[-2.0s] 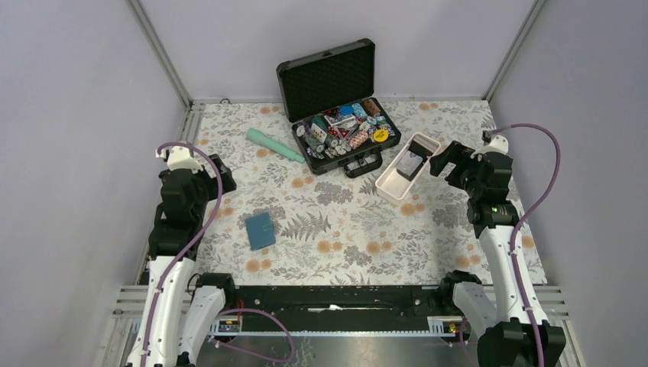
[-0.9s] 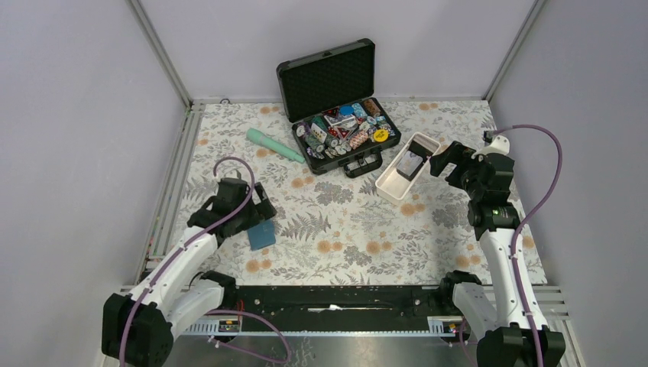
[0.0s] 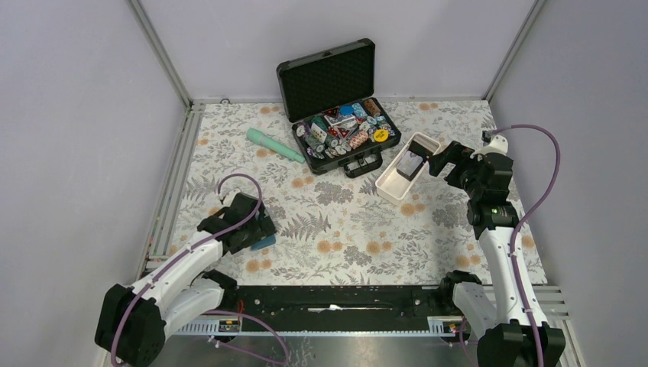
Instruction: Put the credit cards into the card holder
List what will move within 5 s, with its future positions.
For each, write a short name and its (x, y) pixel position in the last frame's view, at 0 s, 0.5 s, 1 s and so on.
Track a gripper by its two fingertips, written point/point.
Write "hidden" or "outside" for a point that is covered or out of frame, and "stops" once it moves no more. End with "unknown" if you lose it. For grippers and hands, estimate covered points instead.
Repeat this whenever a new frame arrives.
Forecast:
blue card holder: (260, 231) (260, 231) (272, 219) (296, 197) (324, 192) (339, 194) (344, 196) (358, 189) (347, 193) hidden (335, 196)
robot's left gripper: (245, 244)/(271, 231) (249, 244)/(274, 233) (261, 235)/(274, 230) (286, 202)/(299, 201) (321, 200)/(334, 204) (328, 201)/(343, 206) (331, 204)/(347, 209) (315, 194)/(342, 200) (319, 187)/(338, 176) (326, 199)/(342, 184) (336, 196)/(337, 195)
robot's right gripper: (431, 158)/(456, 167) (431, 158)/(456, 167) (412, 162)/(433, 168) (341, 183)/(355, 184) (333, 182)/(346, 181) (340, 191)/(348, 189) (344, 189)/(346, 189) (364, 181)/(364, 181) (350, 190)/(350, 190) (334, 198)/(334, 198) (335, 204)/(337, 201)

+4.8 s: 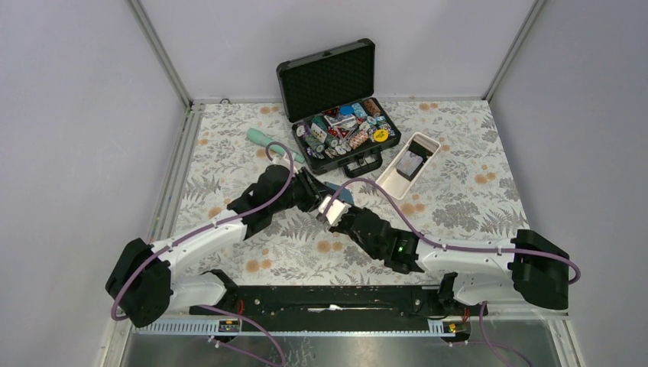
blue card holder: (337, 197) (331, 194) (325, 192) (327, 197) (331, 202) (333, 203) (334, 205) (329, 223) (324, 229) (318, 212) (311, 194)
robot's left gripper: (334, 196)/(337, 193) (335, 195)/(337, 194) (318, 190)/(320, 190) (319, 199)/(319, 200) (324, 202)/(324, 203) (325, 204)/(325, 205) (309, 193)/(324, 203) (306, 195)/(324, 214) (320, 218)/(325, 229) (324, 226)/(324, 227) (309, 192)/(311, 192)
robot's right gripper: (334, 200)/(334, 200) (332, 209)/(354, 190) (353, 187)/(374, 178) (349, 198)/(352, 188) (349, 204)/(349, 194) (347, 200)/(347, 199) (345, 196)/(345, 196) (339, 215)/(339, 215) (335, 220)/(335, 220) (335, 220)/(335, 220) (332, 200)/(342, 188)

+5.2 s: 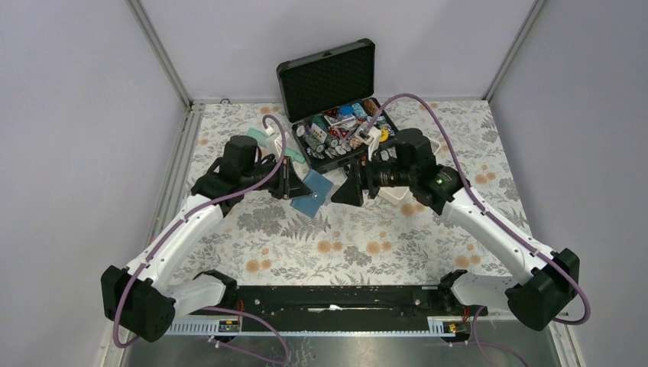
blue card holder: (312, 194) (314, 202) (317, 207) (317, 211) (316, 211) (315, 209) (314, 206) (310, 203) (308, 201) stops
robot's left gripper: (310, 191)/(311, 191) (314, 198)/(315, 199) (318, 203)/(318, 204) (319, 208)/(320, 208) (319, 209)/(319, 209) (318, 208)/(319, 209) (316, 204)/(317, 205) (313, 197)/(314, 197) (312, 195)/(313, 195) stops
robot's right gripper: (331, 198)/(341, 187) (320, 214)/(321, 204) (330, 213)/(330, 206) (327, 218)/(328, 212) (324, 222)/(325, 217) (324, 219)/(324, 218) (321, 214)/(321, 214) (319, 204)/(319, 204) stops

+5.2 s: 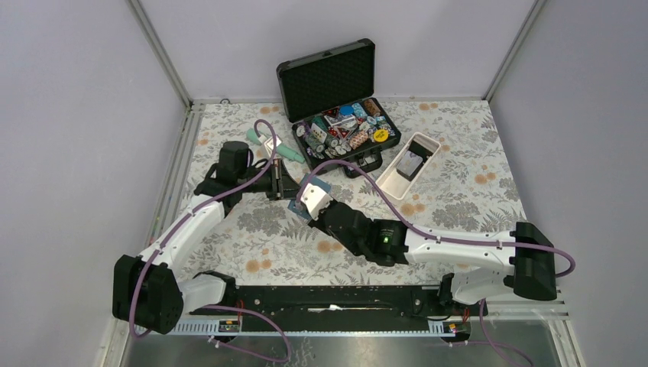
blue card holder: (309, 197) (296, 186) (290, 181) (289, 182) (291, 184) (310, 201) (328, 229) (333, 229) (338, 215) (329, 201) (324, 193)
robot's left gripper: (307, 194)/(308, 194) (294, 185)/(296, 185) (287, 178)/(288, 179) (286, 180)/(288, 181) (287, 181)/(289, 182) (274, 183)/(299, 184) (281, 209)/(305, 207) (283, 207)/(306, 204) (290, 219)/(311, 215) (289, 203)/(304, 201) (300, 200)/(309, 198)
robot's right gripper: (316, 204)/(316, 204) (329, 182)/(356, 167) (306, 184)/(323, 181) (295, 189)/(310, 187) (303, 191)/(306, 190) (315, 198)/(315, 198) (335, 229)/(335, 229) (335, 224)/(335, 224) (342, 221)/(342, 221) (329, 191)/(329, 191) (321, 173)/(321, 173)

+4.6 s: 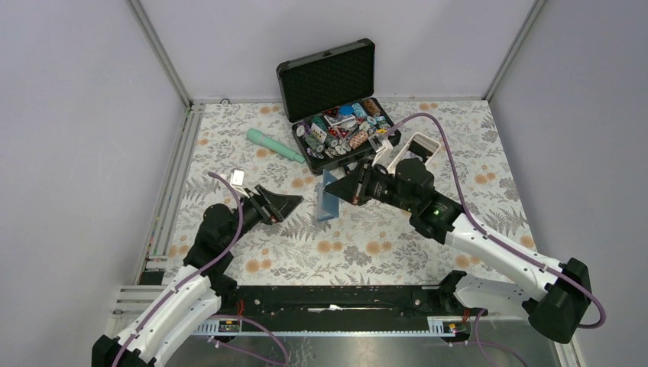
blue card holder: (327, 197) (323, 191) (319, 187) (321, 194) (323, 207) (310, 219) (312, 226) stops
robot's left gripper: (289, 198)/(302, 196) (304, 200)/(309, 197) (313, 201)/(311, 197) (313, 197)/(312, 196) (314, 203)/(314, 203) (302, 217)/(302, 217) (298, 219)/(298, 219) (294, 219)/(294, 218) (290, 223)/(291, 223) (289, 223)/(290, 223) (282, 223)/(287, 222)
robot's right gripper: (326, 186)/(326, 186) (320, 172)/(320, 172) (319, 174)/(319, 174) (319, 177)/(319, 177) (327, 204)/(327, 204) (325, 220)/(325, 220) (337, 221)/(353, 219) (335, 220)/(351, 217) (333, 223)/(347, 221) (339, 227)/(357, 225) (339, 231)/(352, 230)

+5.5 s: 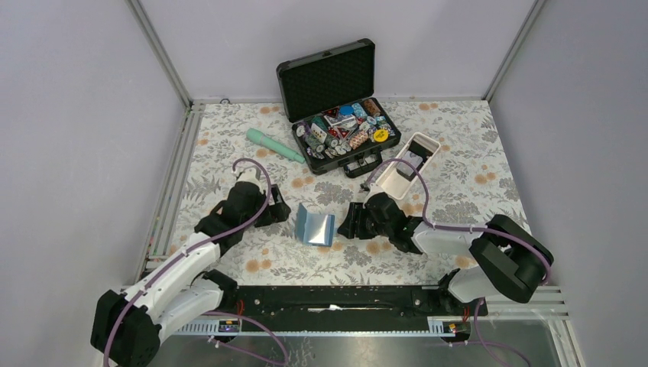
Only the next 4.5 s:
robot's left gripper: (265, 213)/(288, 209) (297, 203)/(320, 204) (324, 209)/(344, 210) (323, 214)/(339, 213) (316, 225)/(333, 223) (309, 227)/(327, 226) (311, 227)/(329, 227) (304, 225)/(321, 226) (294, 223)/(312, 223) (283, 222)/(302, 223)
robot's right gripper: (339, 230)/(349, 229) (337, 223)/(338, 223) (337, 217)/(337, 217) (339, 221)/(339, 221) (339, 221)/(339, 221) (339, 221)/(339, 221) (340, 222)/(340, 222) stops

